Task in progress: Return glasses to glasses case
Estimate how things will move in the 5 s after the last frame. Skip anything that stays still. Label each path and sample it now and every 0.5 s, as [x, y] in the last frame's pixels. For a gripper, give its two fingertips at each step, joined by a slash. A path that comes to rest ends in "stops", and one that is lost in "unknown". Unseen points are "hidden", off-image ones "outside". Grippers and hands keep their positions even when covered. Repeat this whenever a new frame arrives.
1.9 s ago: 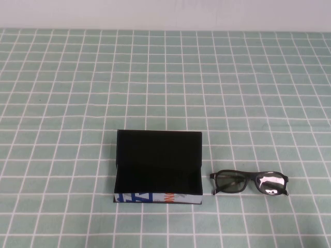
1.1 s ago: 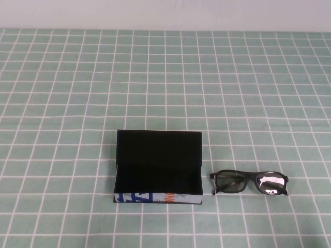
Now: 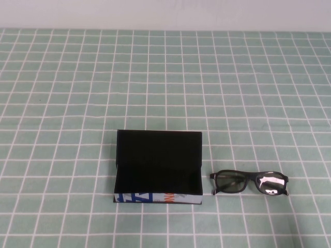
black sunglasses: [249, 182] [249, 182] [249, 182] [249, 182] [249, 182] [249, 182] [249, 182] [249, 182] [249, 183] [250, 183] [247, 166]
robot's left gripper: outside outside outside outside outside outside outside [28, 196]/[28, 196] [29, 196]/[29, 196] [33, 198]/[33, 198] [33, 197]/[33, 197]
robot's right gripper: outside outside outside outside outside outside [268, 139]/[268, 139] [250, 173]/[253, 163] [245, 179]/[249, 169] [245, 184]/[247, 177] [241, 165]/[241, 164]

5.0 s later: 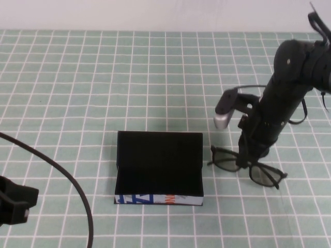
black sunglasses: [247, 166] [245, 140] [209, 148] [161, 176] [160, 167] [163, 176] [163, 180] [160, 183] [160, 185] [160, 189] [160, 189]
robot's left gripper: [33, 197]/[33, 197] [33, 197]/[33, 197] [33, 197]/[33, 197] [33, 197]/[33, 197] [33, 197]/[33, 197] [33, 197]/[33, 197] [33, 197]/[33, 197] [33, 197]/[33, 197] [52, 195]/[52, 195] [114, 197]/[114, 197] [138, 207]/[138, 207]
robot's right gripper: [241, 165]/[241, 164] [239, 137]/[239, 136] [216, 124]/[217, 123] [156, 172]/[156, 171] [154, 165]/[154, 164] [159, 175]/[159, 173] [159, 180]/[159, 178] [158, 183]/[159, 174] [151, 150]/[151, 150] [186, 104]/[186, 104] [172, 101]/[172, 101]

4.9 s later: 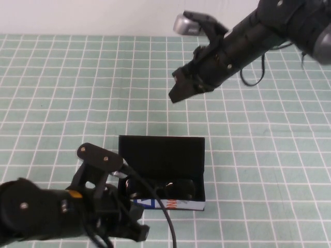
black glasses case: [161, 173] [161, 172] [161, 172] [161, 171] [160, 178] [158, 184] stops
robot's left gripper: [140, 207]/[140, 207] [134, 211]/[134, 211] [131, 202]/[131, 202] [131, 202]/[131, 202] [131, 202]/[131, 202] [131, 202]/[131, 202] [145, 182]/[145, 182] [157, 156]/[157, 156] [137, 168]/[137, 168] [130, 141]/[130, 141] [130, 139]/[130, 139]
robot's right gripper: [173, 95]/[173, 95] [170, 117]/[170, 117] [171, 126]/[171, 126] [164, 135]/[164, 135] [142, 151]/[142, 151] [153, 176]/[153, 176] [165, 119]/[165, 119] [290, 26]/[290, 26] outside outside outside

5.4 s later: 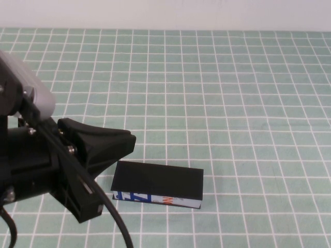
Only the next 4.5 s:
robot's left gripper: [130, 141]/[130, 141] [60, 97]/[60, 97] outside outside outside stops

